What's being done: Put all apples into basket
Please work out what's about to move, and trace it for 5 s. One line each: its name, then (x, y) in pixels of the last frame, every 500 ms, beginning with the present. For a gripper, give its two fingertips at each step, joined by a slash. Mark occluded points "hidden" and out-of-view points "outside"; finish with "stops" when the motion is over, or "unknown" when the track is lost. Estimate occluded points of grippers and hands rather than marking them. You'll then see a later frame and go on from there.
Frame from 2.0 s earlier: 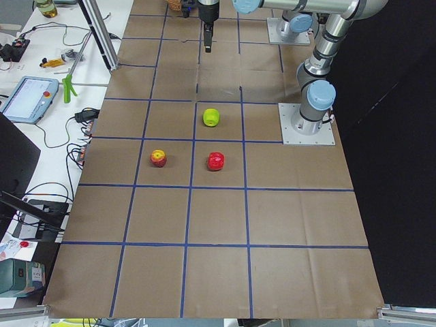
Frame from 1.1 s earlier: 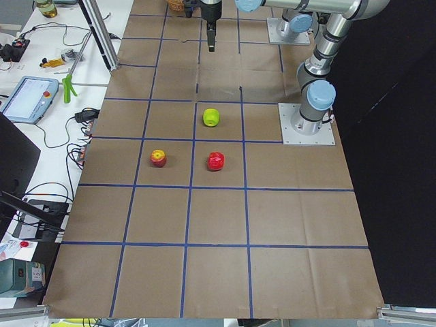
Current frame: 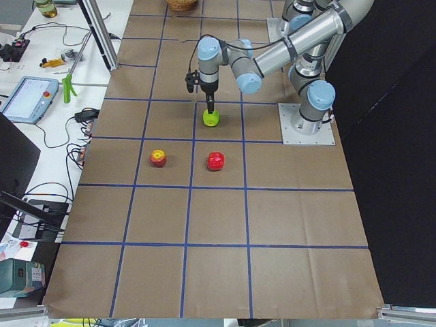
green apple: (211, 117) (211, 117) (211, 118) (209, 113) (198, 83) (197, 67) (196, 61) stops
robot's left gripper: (211, 114)/(209, 99) (211, 121)/(209, 107) (212, 124)/(211, 110) (211, 120)/(209, 110) (199, 86)/(200, 76) (197, 65)/(200, 56) (196, 67)/(199, 59) (192, 60)/(196, 49) (189, 57)/(190, 45) (201, 109)/(203, 94) (210, 155)/(213, 138)
robot's right gripper: outside outside outside outside outside outside outside outside outside (197, 19)/(199, 9) (192, 48)/(195, 38)

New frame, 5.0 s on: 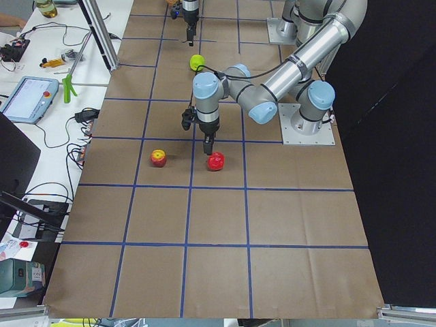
green apple: (197, 63) (197, 63) (197, 63) (193, 45) (187, 21) (182, 1) hidden hidden hidden hidden hidden
red apple: (216, 161) (216, 161) (216, 161) (213, 148) (209, 130) (205, 109) (202, 68) (200, 66) (198, 64) stops
robot's left gripper: (210, 154)/(213, 138) (207, 160)/(211, 144) (209, 164)/(213, 148) (216, 172)/(219, 155) (214, 166)/(216, 152) (206, 113)/(208, 102) (202, 74)/(204, 65) (193, 65)/(196, 57) (195, 67)/(198, 59) (194, 65)/(198, 56) (180, 58)/(183, 46)
robot's right gripper: (192, 46)/(195, 36) (193, 61)/(196, 51) (194, 68)/(198, 57) (191, 61)/(194, 53) (181, 28)/(184, 21) outside outside outside outside outside outside

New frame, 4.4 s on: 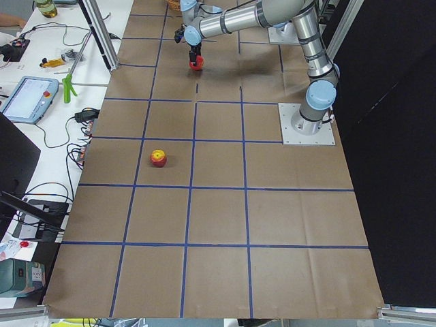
red apple: (196, 63) (196, 62) (197, 62) (197, 61) (197, 61) (197, 61) (195, 53) (191, 40) (188, 31) hidden hidden
red-yellow apple: (158, 158) (158, 158) (158, 158) (158, 158) (158, 158) (158, 158) (158, 148) (157, 133) (163, 103) (183, 58) (191, 58)
robot's left gripper: (196, 67)/(199, 57) (184, 57)/(186, 45) (168, 90)/(171, 74) (158, 145)/(165, 127) (152, 165)/(159, 148) (154, 166)/(159, 148) (156, 168)/(162, 151) (155, 161)/(158, 150) (161, 103)/(165, 93) (185, 60)/(188, 52) (190, 64)/(192, 56)
robot's right gripper: outside outside outside (183, 20)/(186, 10) (189, 49)/(196, 40) (194, 62)/(202, 53) (193, 65)/(200, 57) (190, 58)/(196, 51) (183, 22)/(185, 16) outside outside

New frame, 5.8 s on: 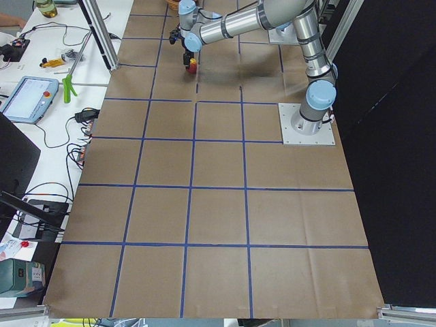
red-yellow apple: (191, 65) (191, 65) (191, 65) (191, 65) (191, 65) (191, 65) (184, 45) (176, 27) hidden hidden hidden
robot's left gripper: (188, 69)/(192, 60) (184, 55)/(188, 45) (186, 43)/(187, 30) (198, 46)/(198, 32) (213, 55)/(213, 41) stops
robot's right gripper: outside outside (179, 5)/outside (181, 36)/(184, 26) (183, 61)/(188, 51) (189, 70)/(193, 60) (186, 63)/(189, 56) (175, 24)/(178, 17) outside outside (185, 0)/outside

